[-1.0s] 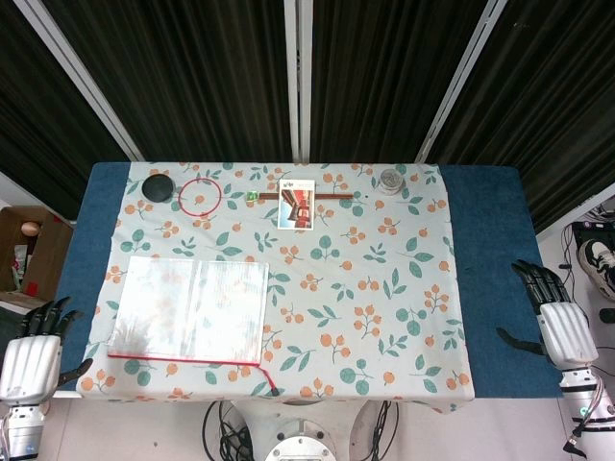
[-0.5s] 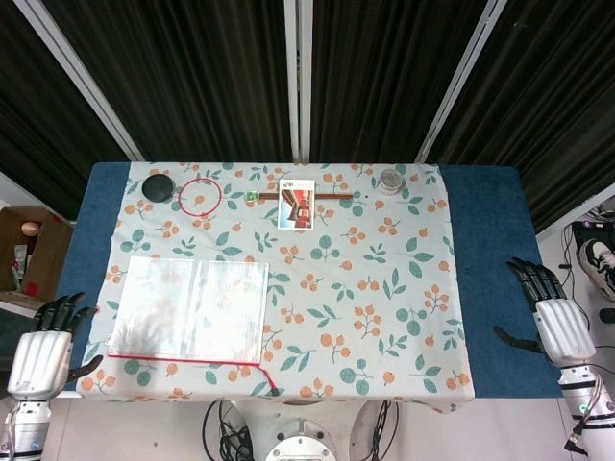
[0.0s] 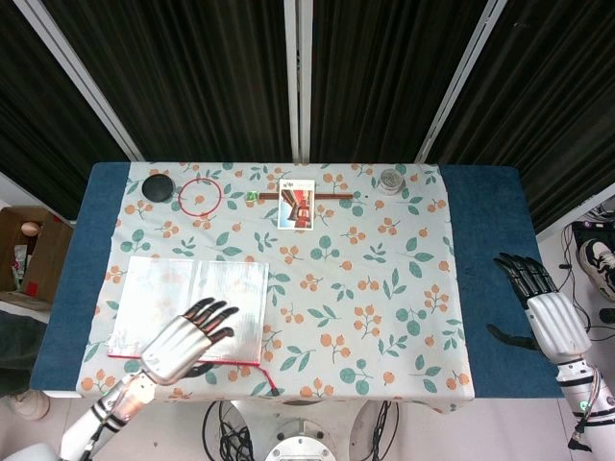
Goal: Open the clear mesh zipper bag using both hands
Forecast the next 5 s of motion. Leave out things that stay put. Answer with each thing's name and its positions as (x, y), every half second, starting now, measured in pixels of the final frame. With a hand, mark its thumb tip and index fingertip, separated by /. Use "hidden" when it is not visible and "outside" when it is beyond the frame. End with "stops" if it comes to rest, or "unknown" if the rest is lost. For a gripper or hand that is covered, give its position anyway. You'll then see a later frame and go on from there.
left robot hand: (212, 364)/(234, 332) (258, 377)/(281, 355) (259, 383)/(281, 363) (265, 381)/(283, 362) (266, 379)/(282, 361) (261, 361)/(272, 343) (254, 346)/(259, 328) (241, 336)/(242, 322) (239, 334)/(240, 320) (236, 332)/(236, 318) (230, 331)/(228, 317)
right robot hand: (487, 327)/(494, 259) (483, 327)/(489, 261) (482, 327)/(489, 261) (485, 327)/(491, 261) (483, 327)/(489, 260) (474, 321)/(475, 255) (403, 312)/(378, 252) (305, 329)/(262, 291) (258, 323)/(231, 299) (242, 322)/(228, 308) (234, 313)/(227, 304)

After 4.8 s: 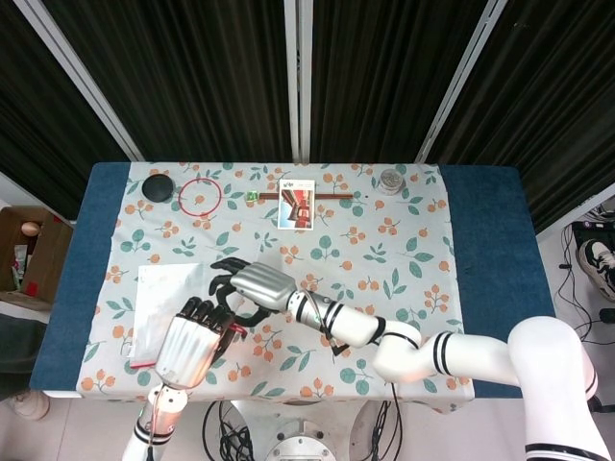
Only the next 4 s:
clear mesh zipper bag: (187, 303) (194, 293) (202, 285) (213, 281) (245, 279) (272, 279) (282, 295) (295, 308) (313, 311)
left robot hand: (234, 331)/(232, 318) (225, 329)/(223, 316) (218, 327)/(215, 315) (214, 327)/(212, 315) (209, 333)/(209, 321) (204, 332)/(205, 319) (192, 329)/(189, 292) (174, 324)/(165, 268) (137, 312)/(120, 257)
right robot hand: (234, 319)/(226, 309) (235, 304)/(228, 297) (236, 291)/(232, 285) (244, 280)/(240, 275) (274, 277)/(270, 271) (302, 265)/(298, 258) (319, 298)/(314, 293) (344, 325)/(332, 312) (389, 328)/(350, 279)

